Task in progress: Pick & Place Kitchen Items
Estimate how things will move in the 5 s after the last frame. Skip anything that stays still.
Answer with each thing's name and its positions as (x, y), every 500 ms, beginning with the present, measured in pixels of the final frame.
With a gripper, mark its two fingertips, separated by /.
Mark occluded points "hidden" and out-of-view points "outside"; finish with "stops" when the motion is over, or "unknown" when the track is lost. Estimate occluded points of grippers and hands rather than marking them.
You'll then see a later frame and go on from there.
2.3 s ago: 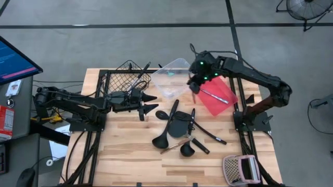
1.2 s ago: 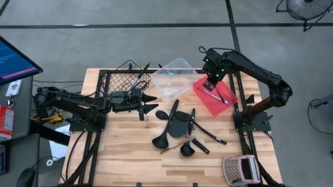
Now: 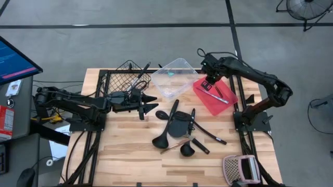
robot's left gripper: (157, 99)/(159, 104) (157, 99)/(159, 104) (157, 99)/(159, 104) (156, 102)/(158, 109) (154, 116)/(157, 121) (161, 121)/(165, 126) (164, 121)/(168, 125) stops
robot's right gripper: (209, 80)/(210, 79) (212, 85)/(213, 83) (211, 87)/(213, 84) (204, 86)/(209, 81) (205, 81)/(210, 76) (206, 85)/(211, 79) (205, 88)/(209, 82) stops

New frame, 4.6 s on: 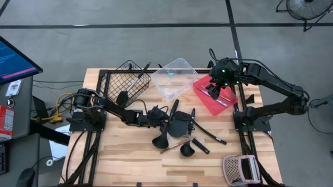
large black ladle: (166, 128) (166, 128) (166, 128) (166, 128) (166, 128) (165, 128) (162, 116) (158, 101) (158, 99) (161, 101) (163, 102)
robot's left gripper: (165, 119)/(170, 123) (165, 119)/(170, 123) (165, 121)/(170, 125) (166, 122)/(171, 125) (169, 124)/(171, 126) (170, 126)/(170, 126) (168, 116)/(168, 117) (163, 97)/(163, 97) (165, 97)/(165, 97) (166, 99)/(166, 99) (168, 102)/(168, 102)
robot's right gripper: (206, 88)/(209, 82) (206, 88)/(209, 82) (205, 88)/(209, 82) (205, 88)/(209, 82) (205, 87)/(208, 82) (205, 87)/(208, 83) (202, 93)/(205, 88) (179, 92)/(180, 86) (166, 85)/(166, 79) (165, 84)/(164, 81) (165, 86)/(164, 84)

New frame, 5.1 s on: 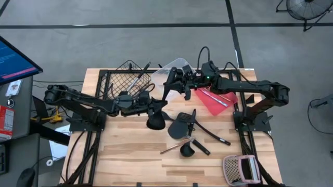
large black ladle: (163, 102) (166, 94) (173, 77) (176, 70) (174, 77) (176, 82) stops
robot's left gripper: (168, 102)/(168, 102) (166, 99)/(168, 104) (156, 88)/(160, 95) (150, 83)/(153, 90) (149, 83)/(153, 90) (156, 93)/(159, 100) (163, 103)/(166, 111) (161, 99)/(164, 106) (155, 89)/(158, 95) stops
robot's right gripper: (165, 85)/(164, 83) (170, 76)/(170, 74) (178, 63)/(179, 61) (178, 58)/(180, 57) (174, 65)/(176, 63) (179, 65)/(187, 60) (196, 85)/(203, 79) (195, 79)/(203, 72) (200, 110)/(207, 102) (203, 132)/(208, 123) (206, 133)/(210, 127)

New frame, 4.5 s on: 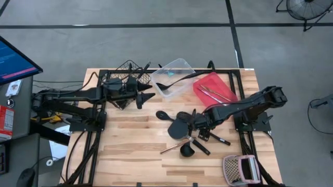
black slotted spatula: (201, 127) (201, 126) (201, 125) (199, 111) (196, 100) (190, 97) (185, 105) (185, 113) (184, 114) (182, 115) (178, 114)
robot's left gripper: (153, 87)/(156, 94) (153, 88)/(155, 94) (153, 88)/(155, 94) (153, 88)/(155, 94) (153, 85)/(156, 92) (153, 77)/(155, 86) (152, 83)/(154, 92) (154, 95)/(155, 104) (161, 98)/(162, 106) (163, 102)/(163, 105) (163, 105)/(163, 105)
robot's right gripper: (203, 132)/(208, 123) (206, 133)/(210, 127) (206, 130)/(207, 130) (204, 125)/(204, 124) (197, 112)/(197, 112) (194, 107)/(195, 107) (193, 117)/(193, 117) (191, 121)/(191, 121) (190, 125)/(190, 124) (188, 125)/(188, 124) (186, 124)/(187, 122)

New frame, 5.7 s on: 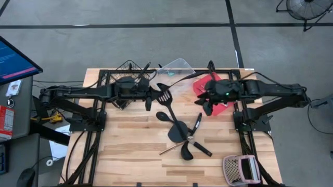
black slotted spatula: (171, 111) (166, 90) (152, 72) (147, 75) (147, 75) (148, 75) (153, 76) (171, 80) (176, 98) (177, 113) (170, 119)
robot's left gripper: (164, 93)/(164, 93) (154, 73)/(154, 73) (135, 54)/(135, 54) (133, 52)/(133, 52) (134, 52)/(134, 52) (134, 52)/(134, 52) (139, 57)/(139, 57) (147, 72)/(151, 79) (153, 83)/(155, 92) (167, 100)/(164, 109) (171, 112)/(168, 120)
robot's right gripper: (194, 103)/(197, 98) (192, 95)/(197, 90) (195, 93)/(199, 90) (182, 105)/(185, 101) (172, 104)/(173, 98) (164, 109)/(164, 105) (173, 106)/(173, 105) (194, 106)/(195, 106) (206, 118)/(206, 118) (204, 127)/(204, 126) (201, 129)/(201, 128)

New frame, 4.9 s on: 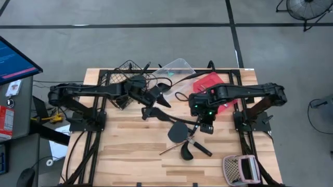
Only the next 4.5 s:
black slotted spatula: (172, 118) (163, 120) (161, 121) (161, 119) (157, 96) (137, 68) (135, 67) (134, 68) (133, 69) (129, 71)
robot's left gripper: (171, 109)/(167, 117) (172, 119)/(168, 127) (171, 121)/(170, 124) (171, 121)/(171, 121) (171, 97)/(171, 97) (143, 56)/(143, 56) (138, 59)/(138, 59) (138, 59)/(138, 59) (139, 60)/(139, 60) (133, 64)/(133, 64)
robot's right gripper: (202, 128)/(202, 128) (195, 129)/(195, 128) (193, 128)/(193, 128) (191, 125)/(191, 122) (207, 109)/(208, 104) (225, 82)/(227, 78) (227, 78)/(231, 74) (237, 89)/(236, 83) (233, 91)/(232, 86) (233, 91)/(232, 86)

